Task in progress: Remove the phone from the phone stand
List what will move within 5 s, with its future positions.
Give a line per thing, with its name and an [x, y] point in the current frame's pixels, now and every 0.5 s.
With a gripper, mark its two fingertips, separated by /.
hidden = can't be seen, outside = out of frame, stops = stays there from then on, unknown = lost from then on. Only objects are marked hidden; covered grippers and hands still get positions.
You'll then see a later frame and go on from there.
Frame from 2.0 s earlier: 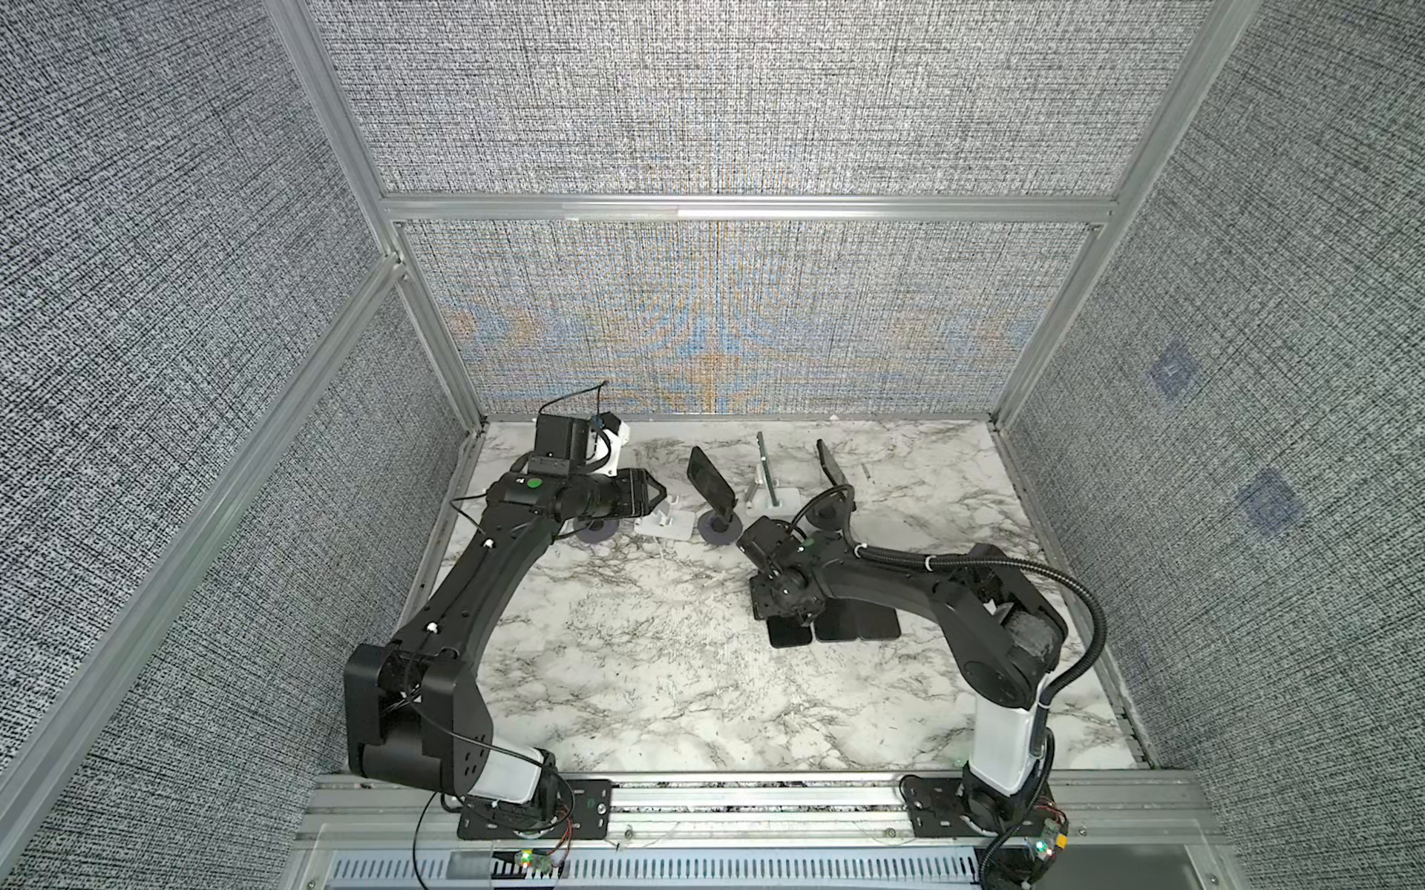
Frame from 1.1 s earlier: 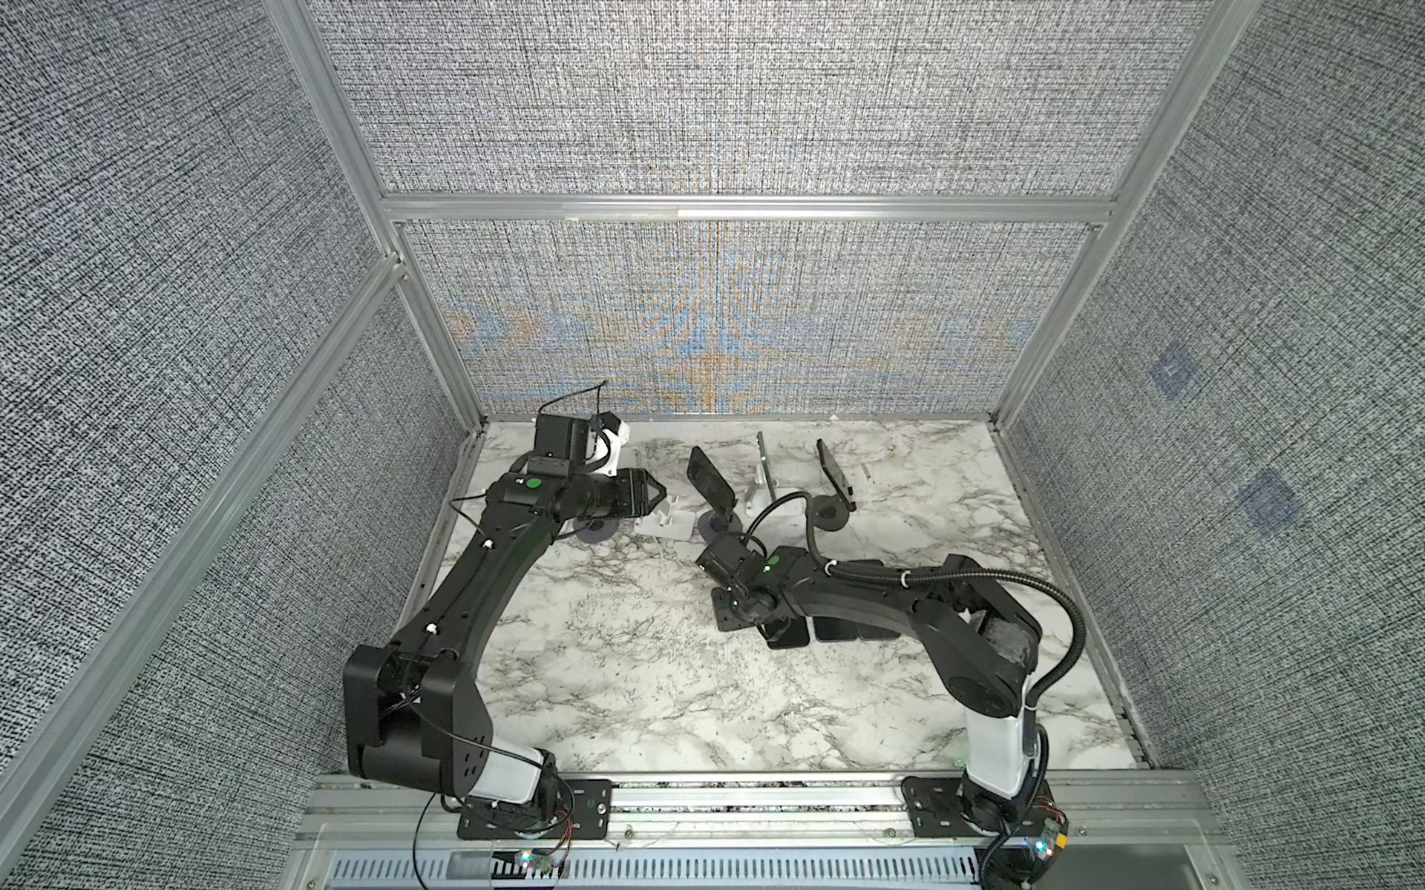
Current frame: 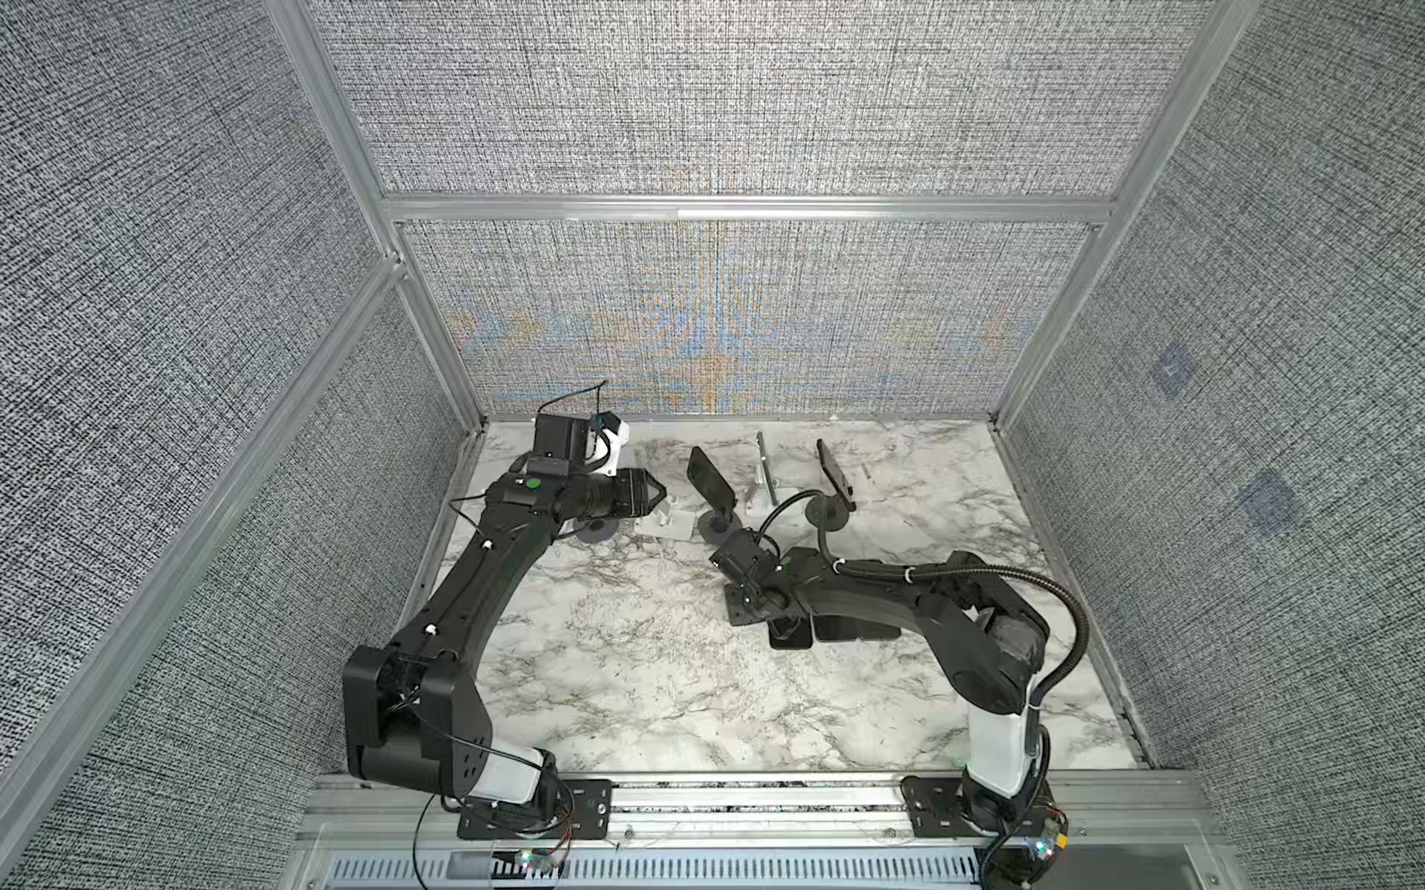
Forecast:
black phone: [710, 481] [710, 481] [710, 481] [710, 481] [710, 481] [710, 481] [713, 479] [714, 477] [710, 470] [702, 461] [718, 539]
robot's left gripper: [636, 495]/[663, 492] [636, 495]/[663, 492] [636, 496]/[664, 493] [636, 497]/[664, 494] [643, 496]/[674, 493] [668, 476]/[698, 474] [695, 467]/[715, 466] [705, 467]/[709, 467] [703, 455]/[706, 455] [688, 439]/[692, 440] [709, 523]/[712, 523]
robot's right gripper: [737, 608]/[757, 604] [736, 612]/[756, 605] [739, 614]/[759, 606] [738, 616]/[759, 607] [745, 589]/[768, 581] [818, 629]/[844, 623] [839, 640]/[866, 635] [856, 646]/[883, 642] [858, 639]/[886, 636] [848, 622]/[876, 617] [799, 614]/[831, 601]

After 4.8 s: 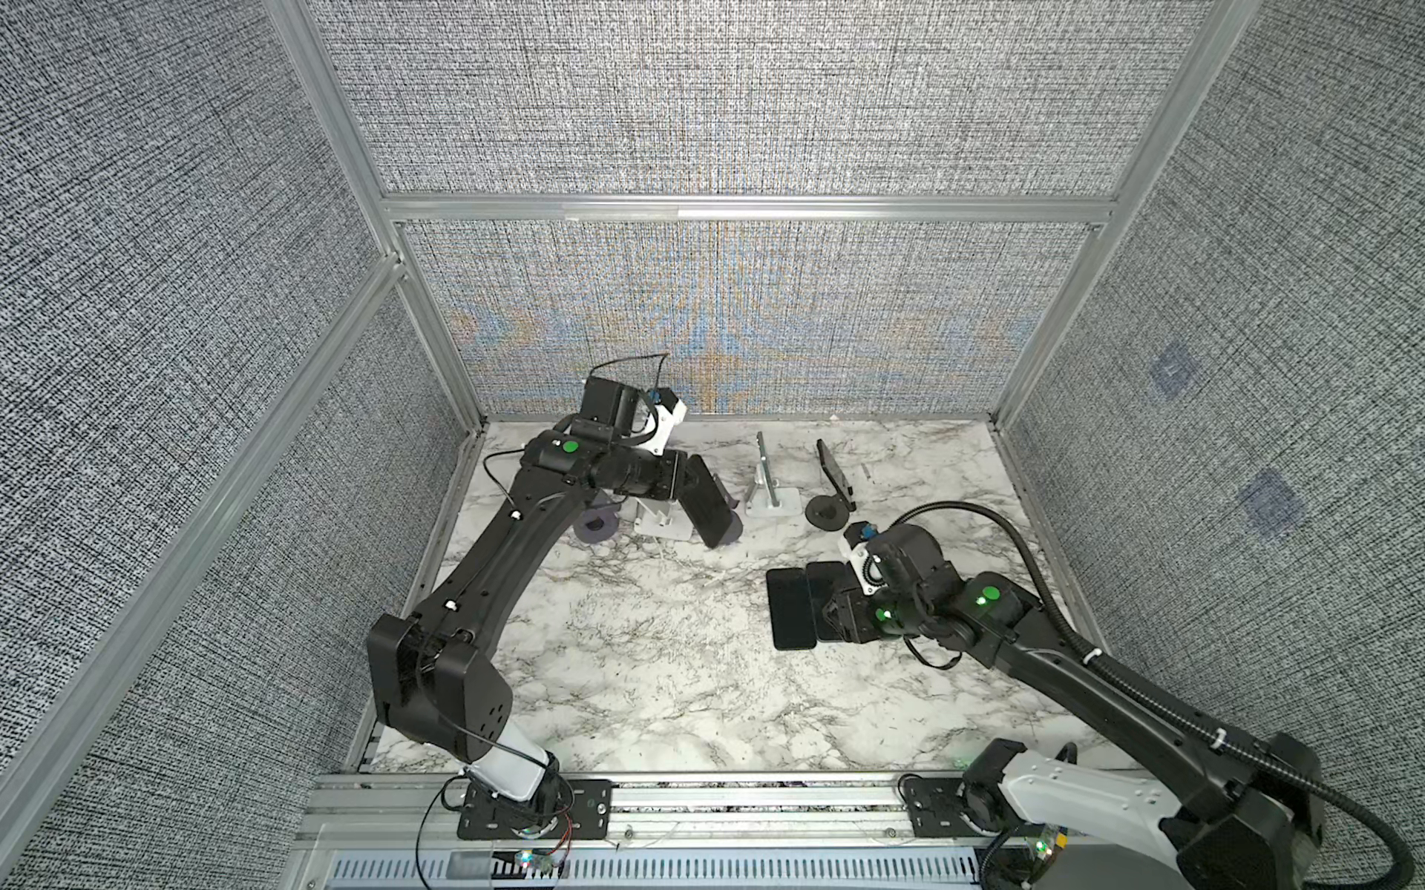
black phone: [706, 501] [733, 583] [736, 581] [737, 581] [737, 581] [744, 584] [771, 598] [760, 610] [748, 616] stops
robot's left gripper: [692, 480]/[695, 480] [721, 559]/[723, 559] [730, 562]/[732, 561] [730, 562]/[732, 562] [730, 562]/[731, 562] [722, 563]/[737, 557] [678, 532]/[696, 527] [648, 515]/[670, 510] stops
robot's right gripper: [824, 615]/[852, 607] [765, 614]/[811, 590] [727, 607]/[768, 580] [723, 605]/[755, 584] [724, 603]/[751, 585] [727, 599]/[756, 583] [754, 596]/[788, 588] [735, 611]/[769, 607] [722, 616]/[755, 614] stops

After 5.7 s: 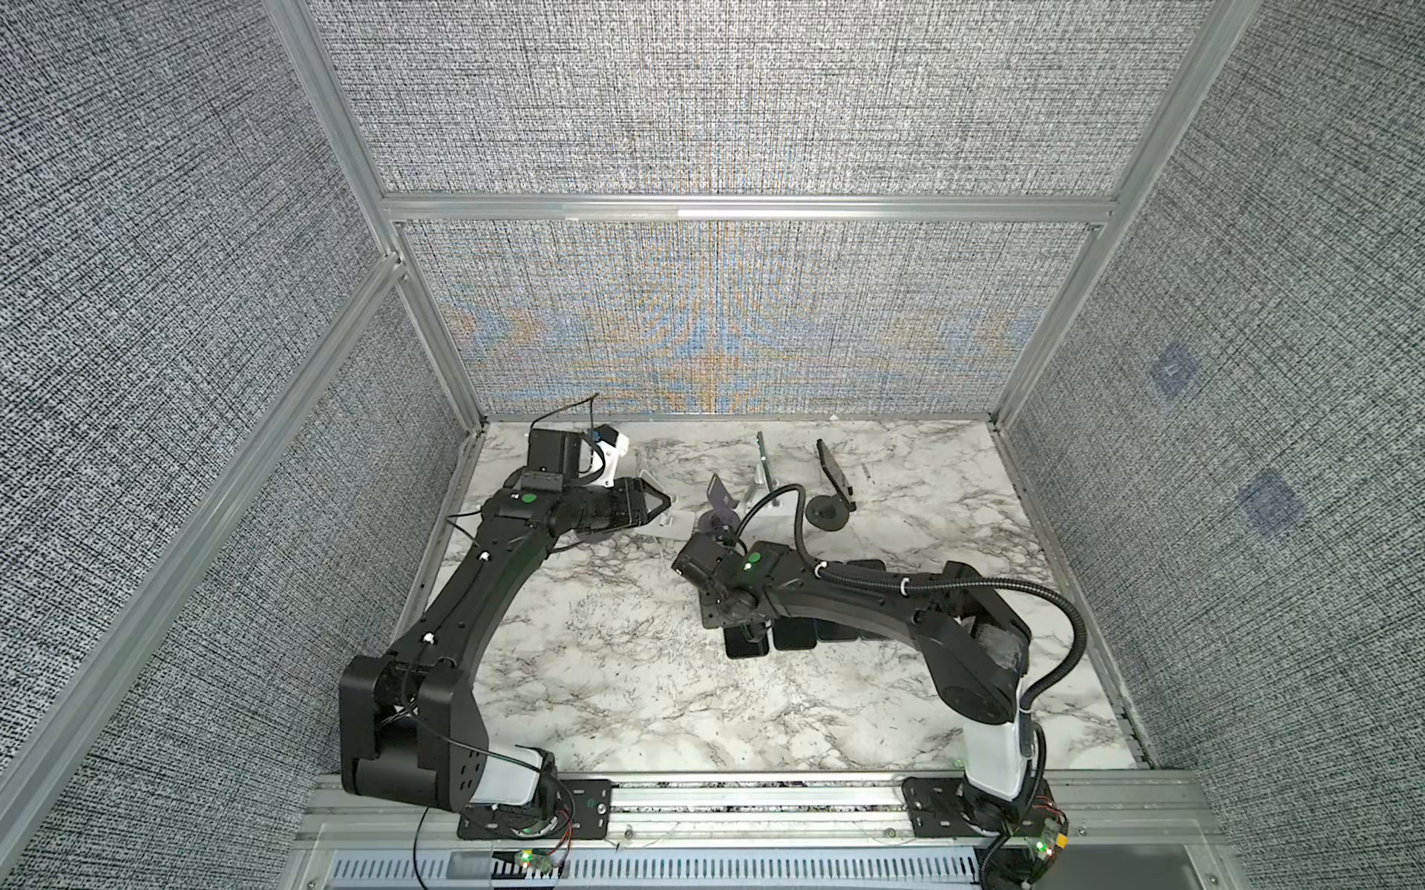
robot's left gripper: [647, 508]/[668, 502] [645, 507]/[666, 502] [646, 507]/[668, 502] [646, 507]/[668, 502] [646, 507]/[668, 502] [642, 508]/[669, 502] [669, 489]/[716, 487] [734, 452]/[772, 452] [750, 456]/[776, 457] [763, 457]/[766, 457] [768, 440]/[771, 440]
robot's right gripper: [712, 609]/[740, 605] [695, 625]/[709, 622] [703, 626]/[717, 623] [704, 624]/[719, 620] [691, 624]/[726, 611] [755, 592]/[807, 573] [837, 598]/[892, 596] [863, 611]/[917, 620] [874, 620]/[929, 631] [886, 625]/[941, 637] [878, 632]/[931, 639]

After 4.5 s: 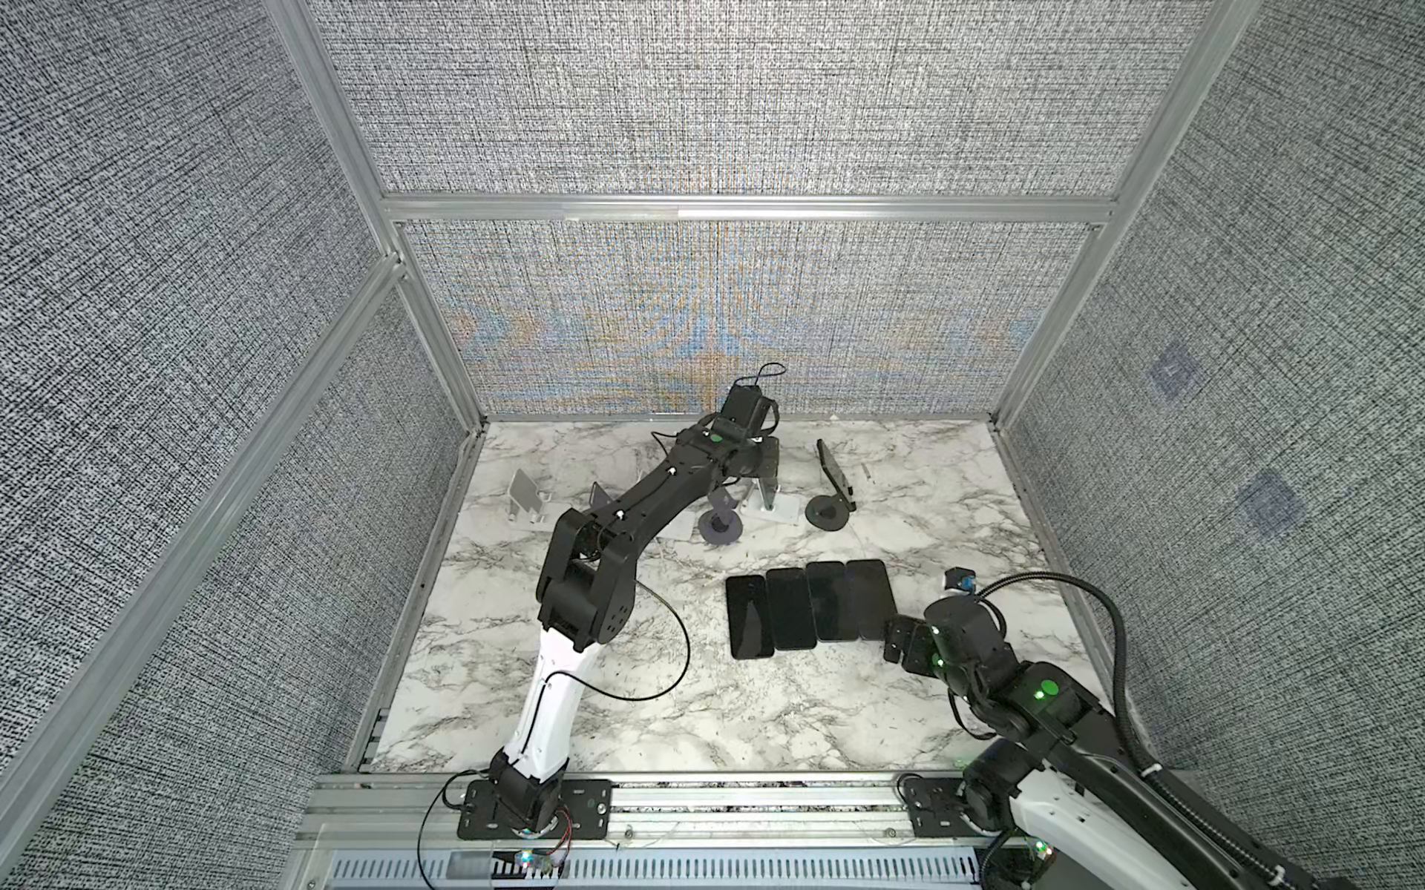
black phone with silver edge: [770, 469] [773, 458] [721, 502] [694, 558] [715, 574] [717, 576] [717, 576] [729, 582] [736, 595] [715, 610] [712, 619]
robot's left gripper: [763, 457]/[766, 457] [768, 441]/[771, 442] [712, 467]/[716, 467] [685, 557]/[688, 557] [708, 560]/[710, 560] [710, 560]/[712, 560] [710, 560]/[712, 559] [698, 558]/[716, 551] [659, 531]/[680, 525] [647, 521]/[669, 515] [646, 518]/[668, 512]
robot's right gripper: [885, 625]/[941, 637] [879, 631]/[932, 639] [840, 625]/[889, 618] [763, 605]/[797, 587] [696, 603]/[737, 580] [698, 598]/[730, 581] [702, 595]/[725, 583] [708, 591]/[733, 581] [731, 599]/[758, 591] [690, 601]/[720, 596] [689, 619]/[719, 616]

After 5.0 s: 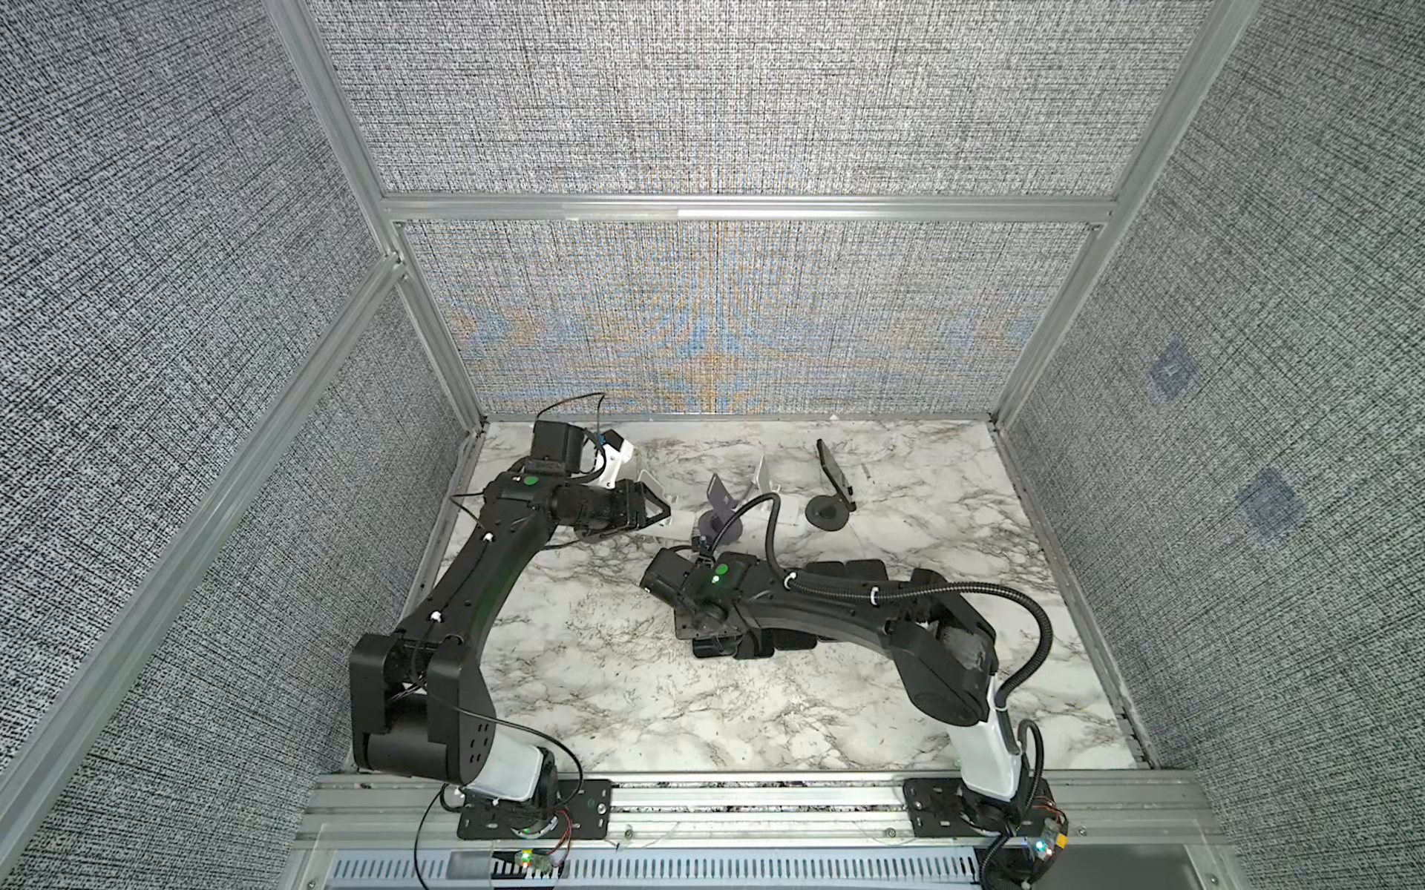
robot's left gripper: [646, 518]/[668, 512] [621, 509]/[644, 502] [617, 507]/[641, 499] [617, 506]/[641, 499] [618, 504]/[641, 497] [593, 493]/[617, 485] [566, 487]/[589, 476] stops
robot's right gripper: [689, 619]/[719, 616] [678, 625]/[707, 621] [679, 624]/[708, 621] [680, 625]/[712, 622] [677, 625]/[717, 622] [663, 622]/[698, 617] [645, 637]/[657, 634] [657, 635]/[669, 632] [662, 633]/[674, 631] stops

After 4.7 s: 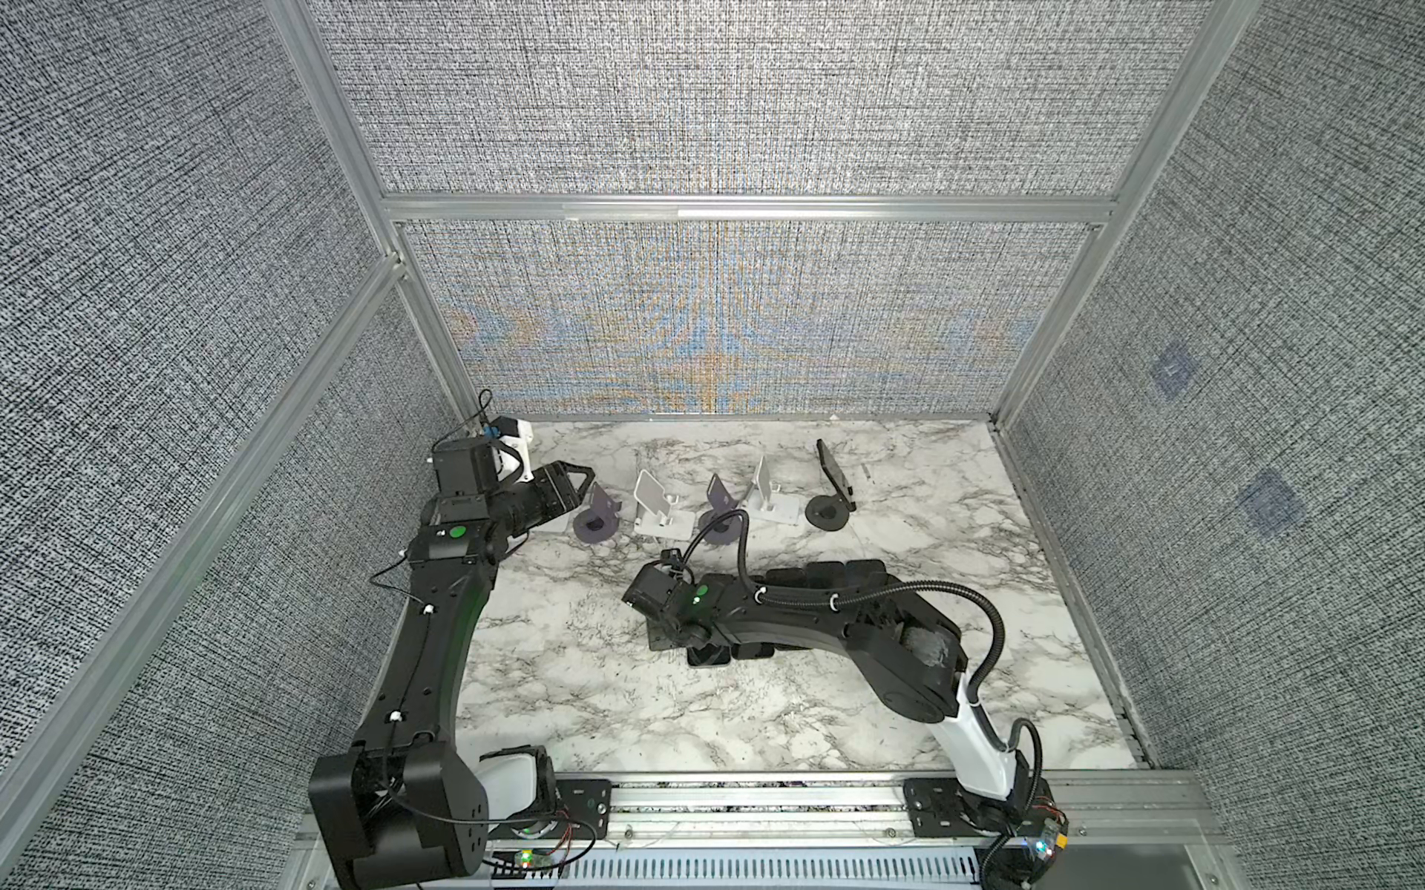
black phone: [835, 472] [835, 472] [835, 472] [835, 472] [835, 472] [835, 472] [835, 471] [836, 465] [837, 459] [829, 458] [730, 512]
robot's left gripper: [570, 484]/[591, 473] [571, 484]/[592, 473] [572, 485]/[594, 474] [581, 487]/[614, 477] [683, 460]/[735, 461] [772, 448]/[822, 452] [806, 453]/[844, 458] [826, 464]/[834, 465] [834, 458]/[837, 458] [819, 445]/[822, 446] [720, 498]/[724, 498]
robot's right gripper: [667, 629]/[679, 627] [654, 633]/[685, 626] [662, 619]/[704, 603] [755, 601]/[808, 589] [852, 608]/[910, 613] [880, 617]/[933, 636] [882, 628]/[935, 646] [885, 631]/[940, 647] [878, 631]/[933, 645] [850, 604]/[903, 602] [789, 589]/[837, 568]

